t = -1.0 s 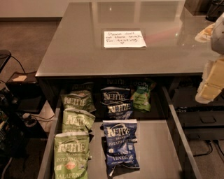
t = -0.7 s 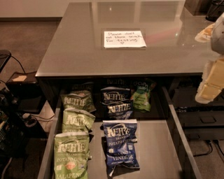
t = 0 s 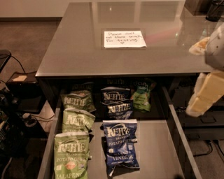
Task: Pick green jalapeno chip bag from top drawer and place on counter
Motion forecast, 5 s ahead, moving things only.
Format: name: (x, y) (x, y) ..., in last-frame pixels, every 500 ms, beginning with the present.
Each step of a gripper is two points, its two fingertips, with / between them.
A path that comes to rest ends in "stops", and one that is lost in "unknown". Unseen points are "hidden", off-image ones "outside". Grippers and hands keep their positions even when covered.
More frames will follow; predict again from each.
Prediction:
robot gripper: (190, 113)/(190, 51) (157, 133)/(159, 73) (119, 150)/(124, 91) (110, 151)/(115, 94) (101, 152)/(107, 96) (90, 152)/(98, 99) (78, 150)/(86, 104) (77, 143)/(82, 116) (75, 143)/(80, 120) (77, 144)/(82, 121) (80, 145)/(84, 124)

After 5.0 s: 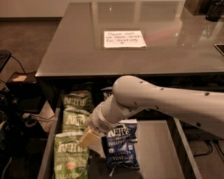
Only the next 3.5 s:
green jalapeno chip bag: (71, 157) (71, 157) (71, 157) (71, 157) (71, 158) (71, 154) (74, 138) (76, 128)
robot gripper: (80, 145)/(84, 124) (80, 146)/(84, 125) (78, 149)/(82, 128) (75, 153)/(81, 131) (75, 152)/(80, 136) (76, 144)/(80, 135) (78, 132)/(82, 124) (80, 123)/(83, 116)

